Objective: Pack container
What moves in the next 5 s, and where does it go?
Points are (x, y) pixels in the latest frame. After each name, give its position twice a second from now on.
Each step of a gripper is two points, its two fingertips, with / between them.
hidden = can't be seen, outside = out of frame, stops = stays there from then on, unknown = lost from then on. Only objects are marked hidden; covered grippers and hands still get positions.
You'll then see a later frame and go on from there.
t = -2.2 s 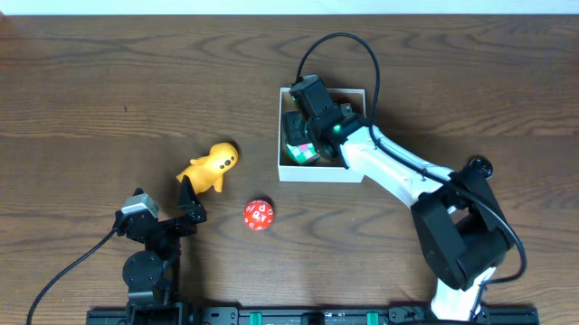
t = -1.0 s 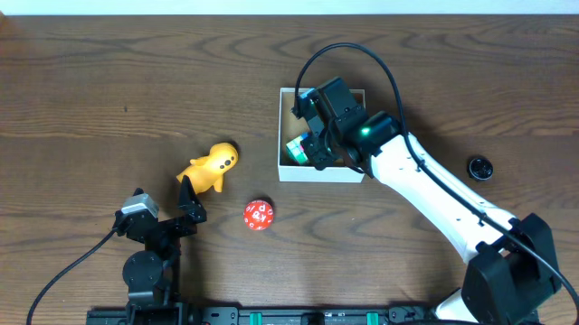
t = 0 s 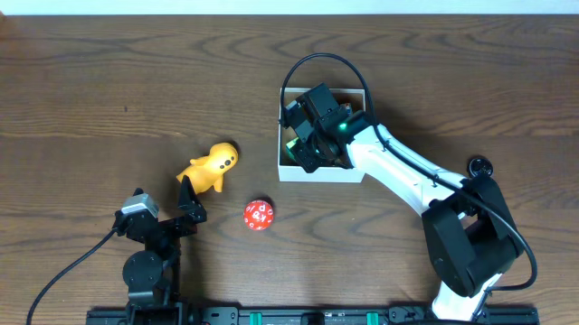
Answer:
robot's right gripper: (302, 152)/(302, 152) (309, 134)/(309, 134) (316, 131)/(317, 131) (332, 117)/(352, 110) (437, 123)/(482, 129) (459, 154)/(499, 169) (473, 152)/(514, 170) (466, 159)/(505, 177) (461, 158)/(495, 174) (460, 156)/(494, 172) (464, 159)/(494, 173)

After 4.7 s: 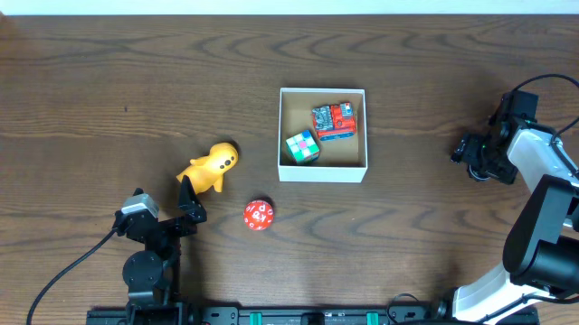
small black wheel: (479, 168) (479, 168) (479, 168) (479, 168) hidden hidden hidden (295, 123) stops
robot's right gripper: (460, 157)/(494, 173) (466, 162)/(494, 176) (467, 167)/(486, 176) (465, 160)/(483, 168) (398, 98)/(419, 99) (319, 93)/(339, 87) (294, 111)/(313, 104) (285, 111)/(315, 100) (311, 97)/(353, 81) (454, 98)/(510, 108) (464, 110)/(521, 122)

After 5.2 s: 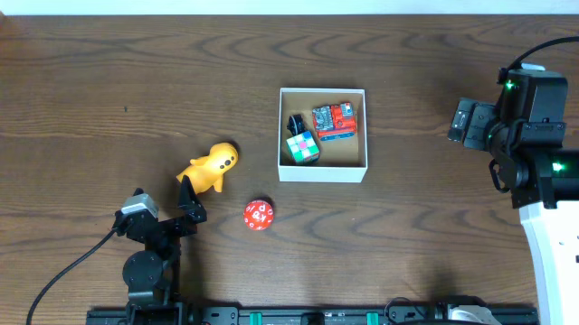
red many-sided die: (258, 215) (258, 215) (258, 215) (258, 215) (258, 215) (260, 215) (261, 207) (266, 162) (287, 122) (301, 106) (301, 105)
robot's left gripper: (141, 189)/(185, 178) (157, 197)/(202, 190) (174, 199)/(217, 187) (221, 190)/(264, 193) (230, 195)/(272, 203) (249, 205)/(272, 209) (254, 214)/(257, 215) (256, 171)/(260, 172) (292, 106)/(296, 108) (299, 95)/(303, 97) (295, 97)/(307, 105)

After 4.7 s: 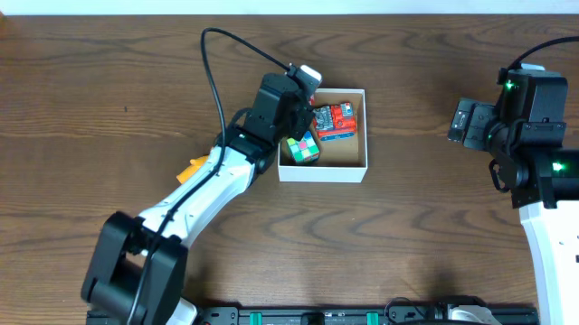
robot's left gripper: (300, 95)/(304, 97) (285, 89)/(309, 105) (279, 80)/(308, 98) (287, 70)/(296, 74) (299, 84)/(299, 84) (306, 97)/(307, 98) (301, 105)/(302, 105) (298, 101)/(299, 102) (239, 113)/(264, 123) (163, 145)/(211, 152) (183, 162)/(223, 176)

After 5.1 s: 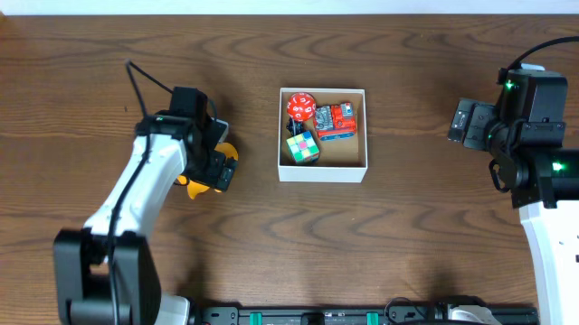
yellow rubber animal toy: (209, 168) (211, 167) (210, 145) (226, 131) (292, 136) (330, 140) (328, 139) (330, 142) (332, 148) stops
robot's left gripper: (187, 166)/(226, 180) (197, 168)/(219, 177) (208, 168)/(209, 168) (214, 122)/(215, 122) (304, 130)/(304, 131) (318, 142)/(321, 146) (313, 137)/(316, 142) (315, 141)/(316, 142) (318, 138)/(330, 156) (316, 123)/(330, 142) (306, 134)/(307, 135)

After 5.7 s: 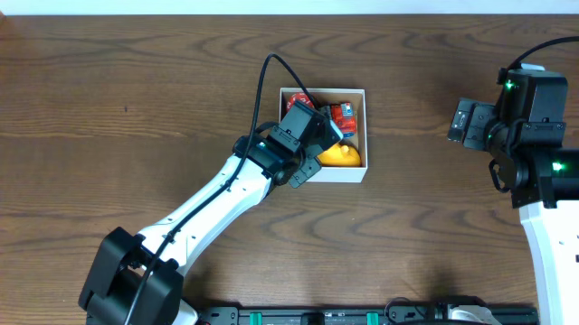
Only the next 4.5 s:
robot's left gripper: (305, 154)/(305, 155) (318, 147)/(319, 147) (326, 141)/(326, 142) (320, 136)/(321, 136) (316, 129)/(317, 130) (316, 129)/(316, 130) (322, 129)/(323, 130) (323, 134)/(324, 135) (317, 92)/(335, 114) (180, 73)/(225, 73)

